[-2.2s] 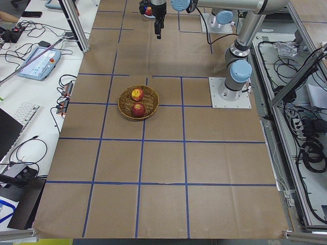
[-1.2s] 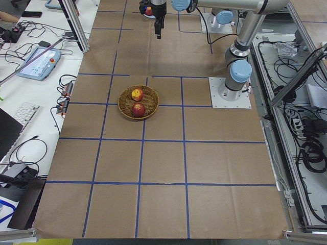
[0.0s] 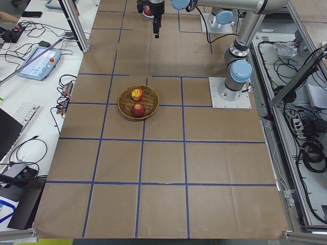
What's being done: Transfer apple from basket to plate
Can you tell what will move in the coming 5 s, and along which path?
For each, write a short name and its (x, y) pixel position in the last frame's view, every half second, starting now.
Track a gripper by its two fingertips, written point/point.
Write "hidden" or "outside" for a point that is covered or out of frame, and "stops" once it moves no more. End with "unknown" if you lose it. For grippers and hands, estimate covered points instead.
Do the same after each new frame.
red-yellow apple: (137, 94) (137, 94) (137, 94) (137, 94) (137, 94) (137, 94) (137, 94) (135, 83) (139, 65) (143, 46) (146, 45)
robot's left gripper: (157, 38)/(160, 28) (155, 48)/(156, 38) (142, 71)/(146, 61) (135, 87)/(141, 77) (136, 96)/(142, 85) (136, 99)/(141, 89) (136, 98)/(139, 91) (135, 83)/(136, 78) (140, 59)/(140, 53) (143, 48)/(143, 44) (147, 48)/(145, 43)

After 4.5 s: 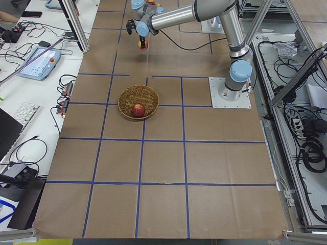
robot's left gripper: (144, 48)/(143, 43) (147, 48)/(145, 43) (149, 50)/(146, 46) (150, 51)/(147, 46) (148, 49)/(143, 41) (148, 39)/(144, 30) (156, 33)/(154, 22) (160, 31)/(161, 21) (162, 41)/(163, 30) (162, 45)/(163, 35) (162, 44)/(163, 34)
robot's right gripper: outside outside outside outside outside outside (154, 2)/outside (149, 21)/(151, 14) (147, 40)/(149, 33) (148, 49)/(150, 42) (149, 53)/(150, 45)

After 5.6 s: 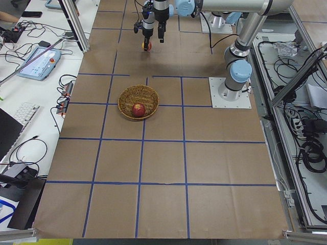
red-yellow apple: (147, 46) (145, 32) hidden hidden hidden hidden hidden hidden hidden hidden hidden
robot's right gripper: (147, 51)/(148, 46) (144, 38)/(146, 33) (148, 12)/(149, 8) outside (151, 2)/outside (152, 3)/outside (152, 4)/(151, 0) (152, 3)/outside outside outside outside

